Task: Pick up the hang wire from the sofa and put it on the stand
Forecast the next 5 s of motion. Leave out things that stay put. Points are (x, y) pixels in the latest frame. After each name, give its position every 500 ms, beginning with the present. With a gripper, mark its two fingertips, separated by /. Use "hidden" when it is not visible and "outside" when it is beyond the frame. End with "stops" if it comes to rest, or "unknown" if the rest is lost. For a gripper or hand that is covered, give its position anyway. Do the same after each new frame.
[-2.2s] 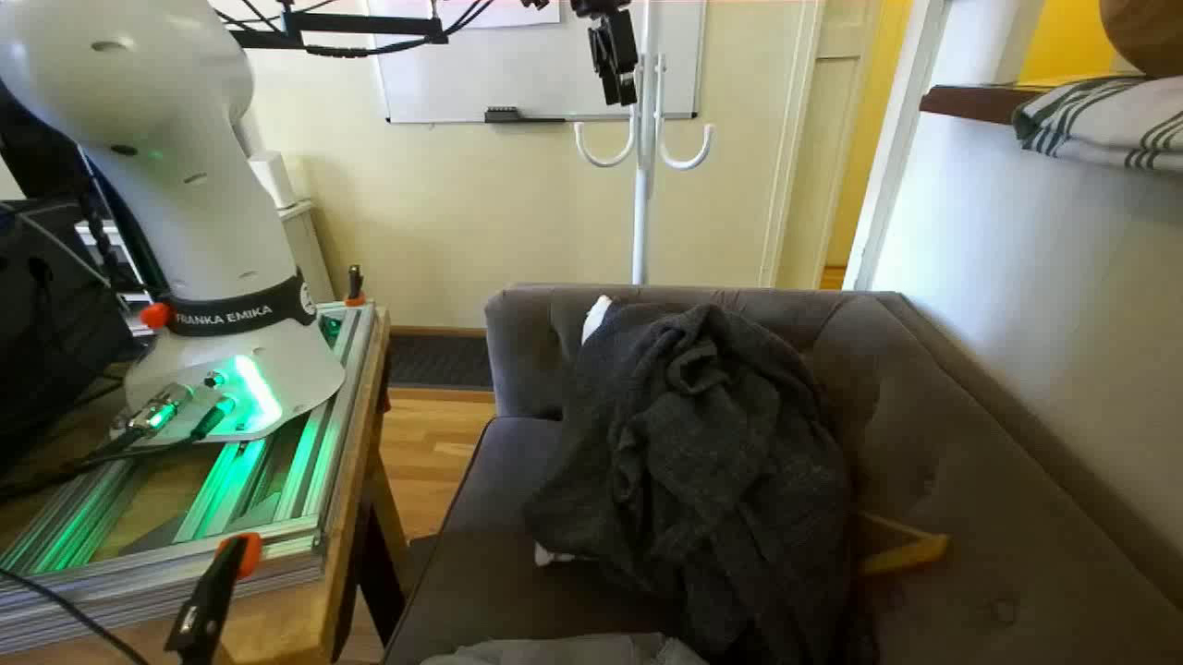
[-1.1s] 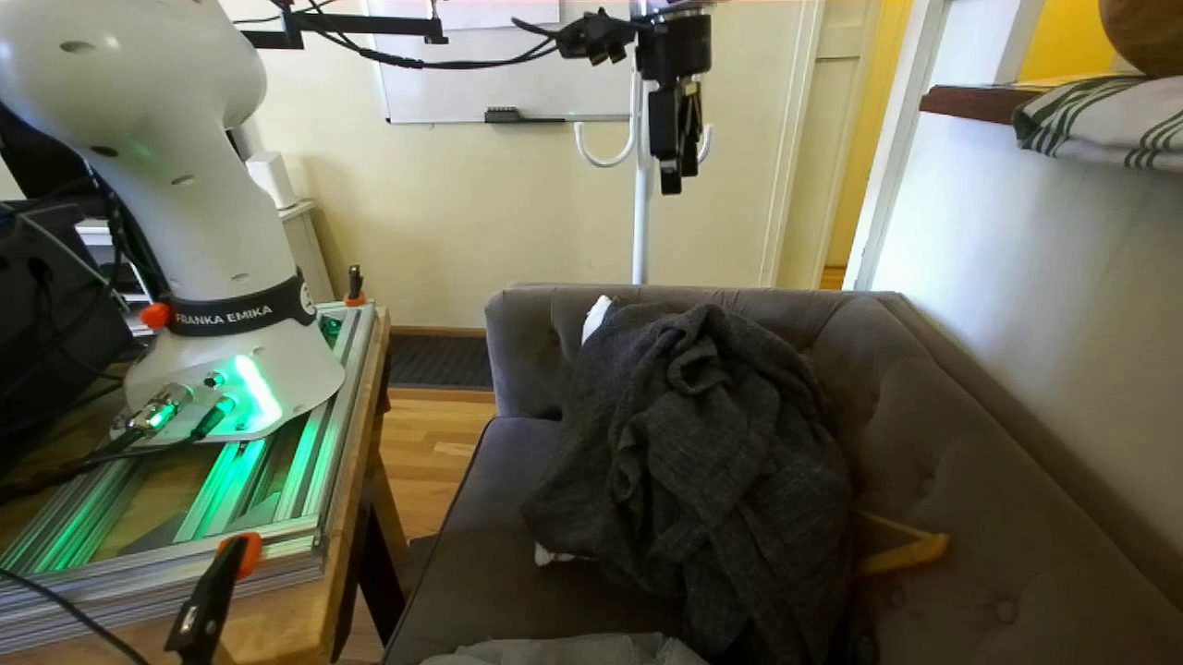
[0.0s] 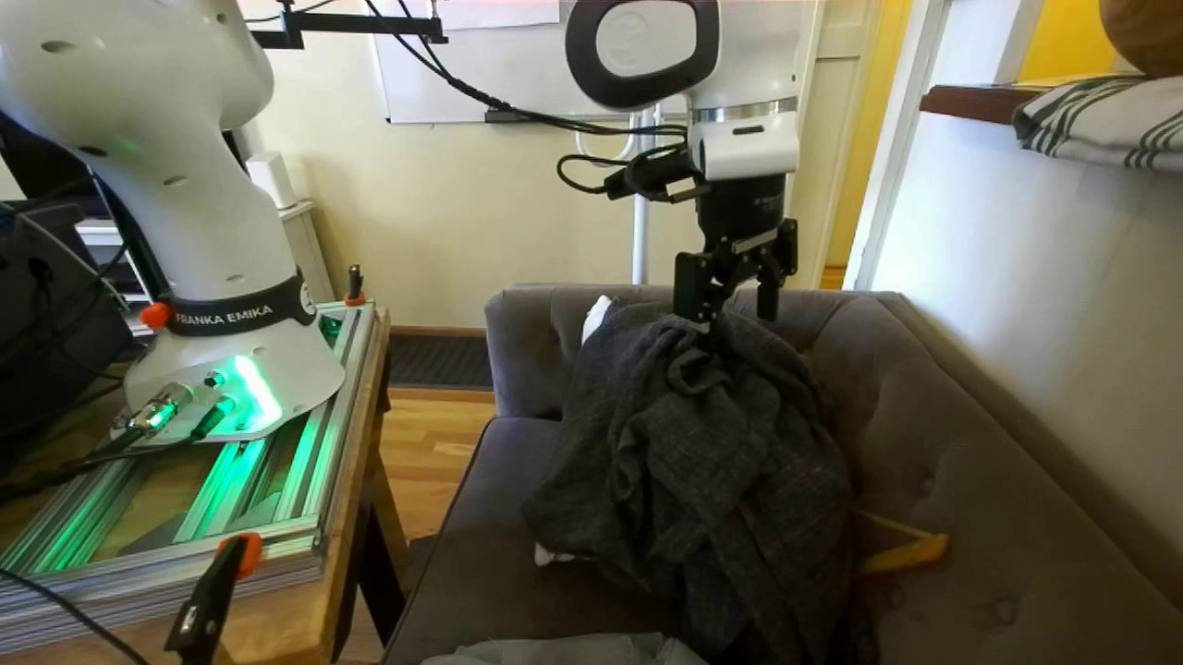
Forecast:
wooden clothes hanger: (847, 543) (847, 543) (847, 543) (847, 543) (847, 543) (847, 543) (847, 543) (847, 543) (839, 545) (846, 552) (907, 589)
gripper: (711, 350)/(766, 321) (752, 392)/(824, 373) (818, 442)/(904, 440) (839, 490)/(924, 491) (839, 495)/(923, 498) (861, 509)/(945, 515) (872, 528)/(955, 538) (892, 534)/(946, 542) (900, 558)/(913, 560) (908, 563)/(921, 565) (978, 612)/(997, 615)

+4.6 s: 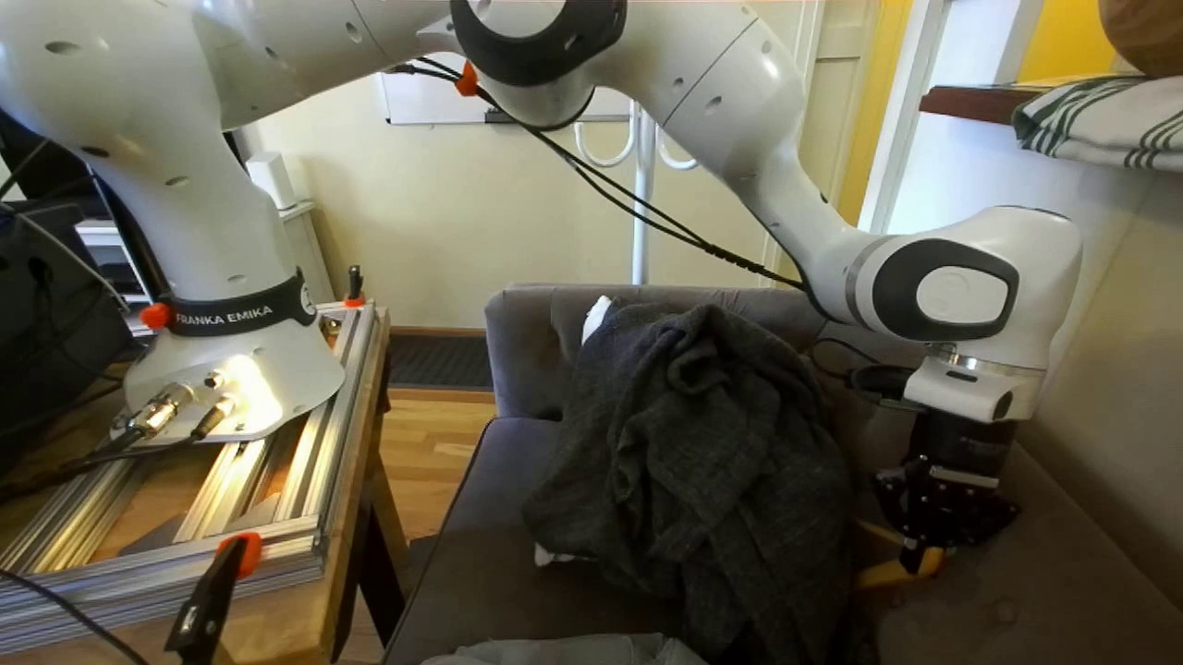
wooden clothes hanger: (848, 554) (920, 596) (968, 610) (974, 606) (1008, 545) (1028, 465) (1052, 320) (1064, 198) (1020, 185) (913, 183) (800, 144)
gripper: (913, 570)/(927, 572) (1002, 621)/(1023, 624) (1077, 618)/(1104, 621) (1069, 610)/(1094, 612) (1150, 509)/(1175, 506) outside outside outside outside (984, 52)/(981, 45) outside

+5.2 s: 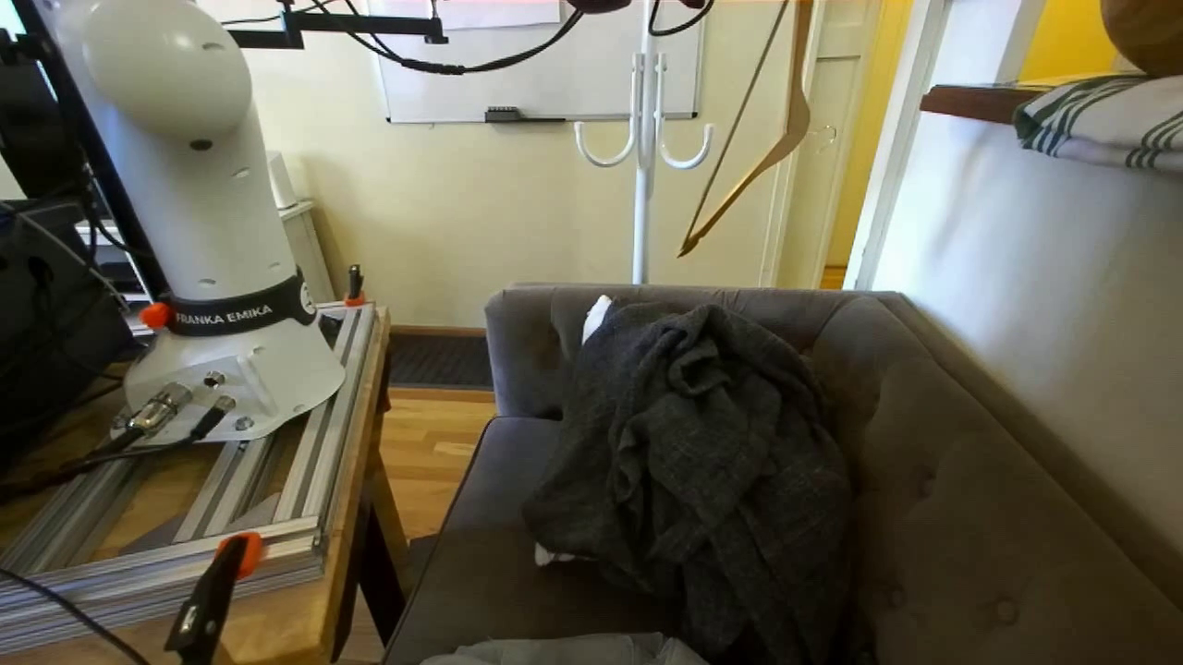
wooden clothes hanger: (762, 124) (733, 130) (704, 137) (730, 146) (726, 150) (698, 162) (675, 174) (664, 185) (667, 184) (675, 181) (676, 181)
gripper: outside outside (740, 7)/(733, 5) (754, 10)/(746, 10) (744, 21)/(736, 22) (716, 48)/(709, 47) (701, 68)/(694, 67) (695, 81)/(689, 79) (700, 82)/(693, 80) stops

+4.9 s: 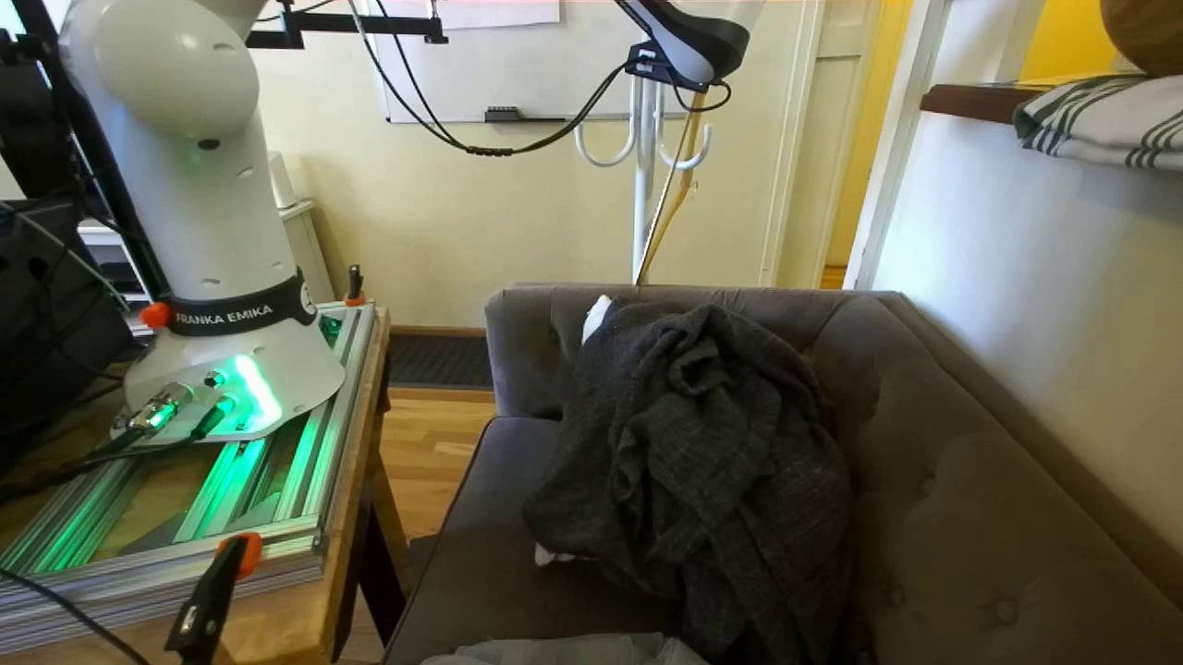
wooden clothes hanger: (677, 181) (672, 177) (667, 174) (671, 187) (675, 201) (678, 215) (668, 224) stops
gripper: (705, 80)/(699, 78) (702, 80)/(695, 78) (701, 71)/(694, 69) (695, 87)/(688, 84) (691, 92)/(685, 90) (674, 128)/(654, 120) (686, 110)/(645, 94) (727, 8)/(679, 0) (686, 13)/outside (719, 66)/(675, 51) (639, 152)/(608, 127)

